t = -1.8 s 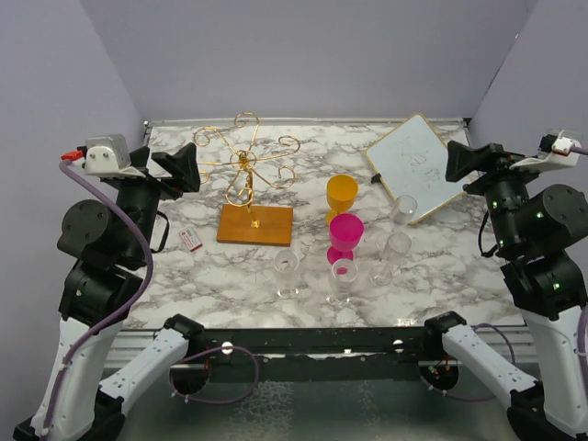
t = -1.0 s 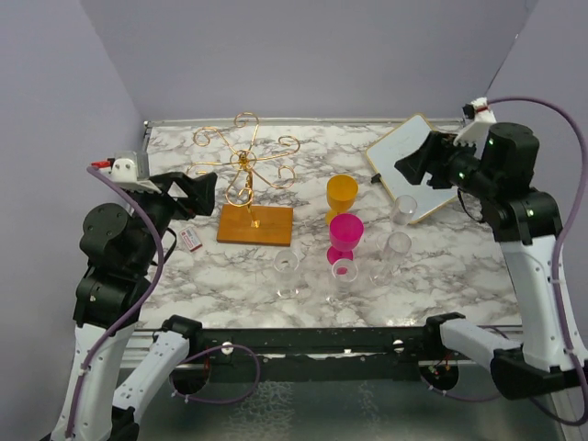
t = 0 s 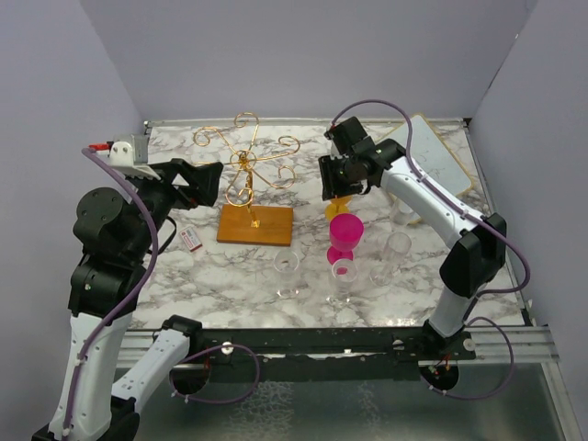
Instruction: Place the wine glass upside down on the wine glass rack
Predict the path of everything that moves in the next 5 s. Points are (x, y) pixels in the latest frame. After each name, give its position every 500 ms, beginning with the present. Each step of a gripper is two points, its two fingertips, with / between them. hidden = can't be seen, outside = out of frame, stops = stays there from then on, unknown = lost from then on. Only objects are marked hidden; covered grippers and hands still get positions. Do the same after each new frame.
yellow wine glass: (341, 197) (341, 197) (345, 196) (347, 158) (350, 113) (352, 91) (349, 92) (349, 90) (309, 80) (254, 77) (189, 120)
robot's left gripper: (185, 160)/(222, 162) (183, 157)/(220, 159) (183, 155)/(220, 157) (206, 136)/(239, 139) (272, 118)/(290, 110) (325, 110)/(335, 91) (327, 90)/(331, 77) (325, 70)/(325, 69) (298, 57)/(299, 56) (236, 42)/(237, 42) (158, 95)/(159, 95)
robot's right gripper: (325, 198)/(338, 195) (327, 190)/(341, 187) (332, 191)/(334, 190) (338, 161)/(340, 161) (349, 117)/(351, 116) (360, 91)/(361, 92) (358, 98)/(359, 98) (359, 103)/(360, 103) (356, 120)/(367, 119) (367, 128)/(380, 127) (360, 129)/(375, 129)

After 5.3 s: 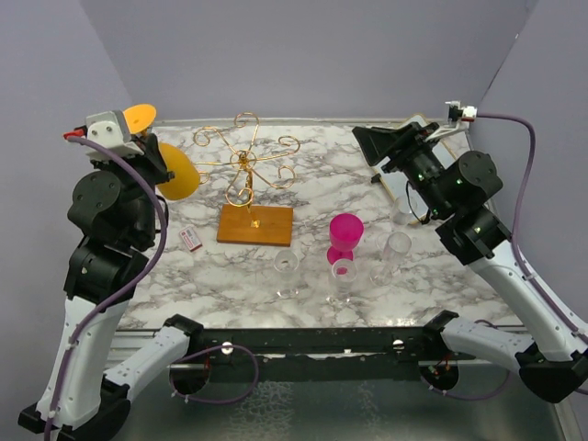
yellow wine glass: (167, 160) (168, 174) (163, 195) (208, 209) (228, 205) (226, 199) (220, 196) (216, 195) stops
robot's left gripper: (153, 134)/(154, 134) (157, 156)/(158, 156) (148, 177)/(149, 177) (213, 200)/(215, 201) (230, 187)/(231, 188) (220, 183)/(221, 183) (212, 180)/(213, 180) (207, 179)/(208, 179) stops
robot's right gripper: (356, 128)/(371, 128) (349, 127)/(365, 128) (345, 128)/(361, 129) (345, 128)/(361, 129) (345, 129)/(361, 129) (343, 130)/(359, 130) (342, 131)/(357, 131) (319, 136)/(333, 130) (251, 165)/(262, 158) (224, 169)/(238, 174) (209, 170)/(219, 175)

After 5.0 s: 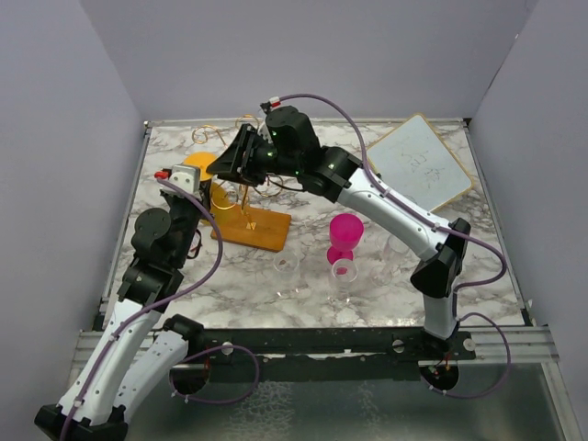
yellow wine glass: (213, 192) (214, 187) (212, 183) (206, 180) (195, 181) (195, 185) (212, 195) (208, 197) (203, 196) stops
robot's left gripper: (208, 176)/(210, 176) (194, 185)/(214, 187) (180, 184)/(197, 178) (190, 182)/(201, 172) (169, 172)/(179, 161) (163, 167)/(175, 157) (160, 167)/(174, 156) (160, 163)/(178, 152) (174, 156)/(196, 149) (188, 138)/(212, 137) (189, 132)/(214, 133)
robot's right gripper: (209, 170)/(219, 175) (211, 167)/(212, 169) (209, 164)/(210, 165) (200, 165)/(201, 166) (188, 162)/(190, 163) (189, 169)/(190, 170) (199, 171)/(205, 174) (214, 163)/(228, 171) (294, 159)/(311, 161) (335, 223)/(352, 221) (330, 241)/(344, 237)

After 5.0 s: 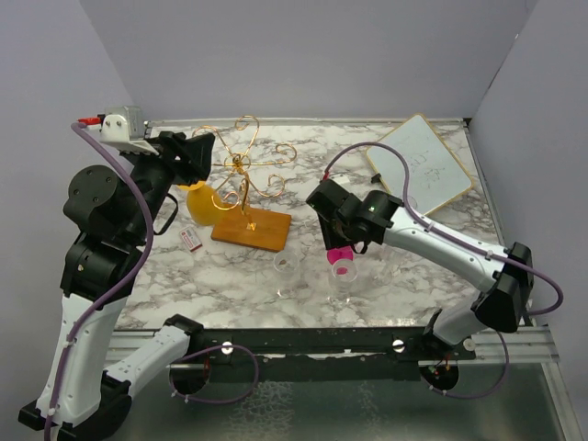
pink wine glass: (345, 236) (345, 237) (354, 207) (370, 160) (376, 125) (366, 110) (354, 108) (346, 110) (338, 105) (334, 111) (332, 120)
robot's left gripper: (189, 132)/(214, 133) (193, 130)/(218, 131) (219, 121)/(244, 123) (270, 110)/(287, 109) (330, 121)/(344, 114) (334, 114)/(345, 99) (326, 96)/(329, 85) (317, 78)/(317, 77) (310, 70)/(310, 69) (321, 73)/(322, 73) (333, 88)/(334, 90)
robot's right gripper: (330, 241)/(344, 238) (330, 237)/(333, 237) (341, 204)/(344, 204) (369, 159)/(371, 159) (381, 129)/(383, 130) (368, 117)/(370, 117) (362, 121)/(363, 121) (357, 130)/(358, 130) (363, 148)/(372, 146) (374, 162)/(392, 158) (343, 113)/(365, 111)

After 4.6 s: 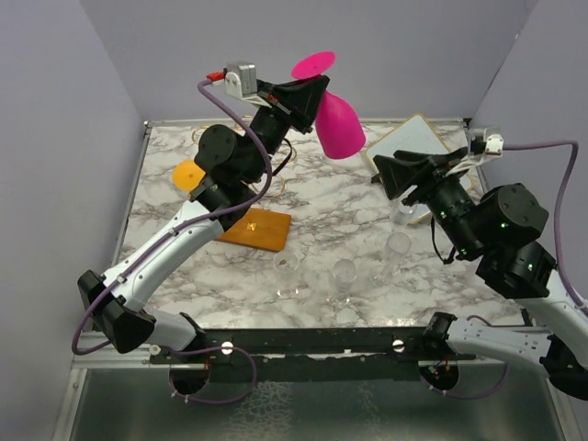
pink wine glass: (334, 114) (332, 120) (329, 124) (329, 124) (344, 115) (344, 120) (317, 135) (296, 148) (287, 152) (283, 156) (281, 164)
robot's left gripper: (324, 75)/(326, 76) (333, 90)/(334, 91) (331, 91)/(333, 93) (332, 99)/(334, 101) (323, 101)/(342, 116) (310, 108)/(330, 112) (261, 100)/(285, 99) (249, 101)/(273, 98) (248, 103)/(272, 100) stops
robot's right gripper: (376, 155)/(395, 151) (332, 113)/(354, 111) (341, 87)/(362, 95) (335, 90)/(341, 93) (346, 94)/(348, 95) (341, 97)/(342, 98) (305, 116)/(306, 117) (287, 130)/(288, 131) (281, 133)/(282, 134) (277, 137)/(278, 138) (275, 143)/(276, 144)

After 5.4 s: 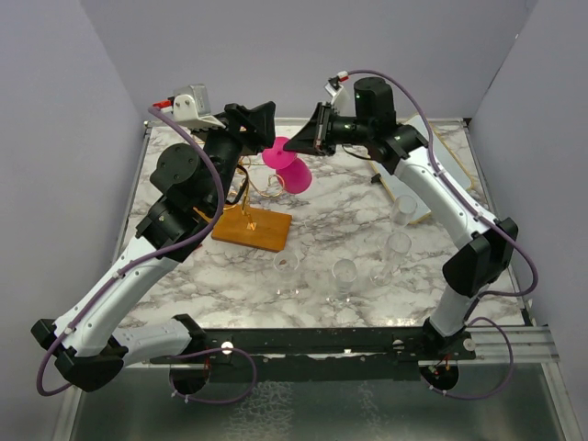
pink wine glass: (289, 168) (300, 161) (297, 160) (289, 170) stops
clear flute glass: (399, 219) (399, 219) (399, 219) (399, 219) (399, 219) (399, 219) (399, 219) (399, 219) (399, 216) (401, 211) (389, 156)
robot's left gripper: (247, 106)/(273, 103) (246, 106)/(271, 102) (246, 106)/(271, 102) (242, 107)/(268, 103) (226, 117)/(258, 116) (242, 132)/(273, 140) (255, 132)/(285, 141) (258, 128)/(288, 138) (260, 122)/(290, 133) (274, 119)/(302, 130) (322, 124)/(341, 121)
robot's right gripper: (284, 148)/(285, 149) (295, 140)/(296, 141) (290, 137)/(292, 138) (286, 132)/(298, 138) (320, 130)/(342, 134) (383, 180)/(405, 184) (400, 211)/(416, 214) (394, 203)/(409, 205) (394, 207)/(399, 208) (397, 199)/(400, 200) (402, 150)/(405, 151)

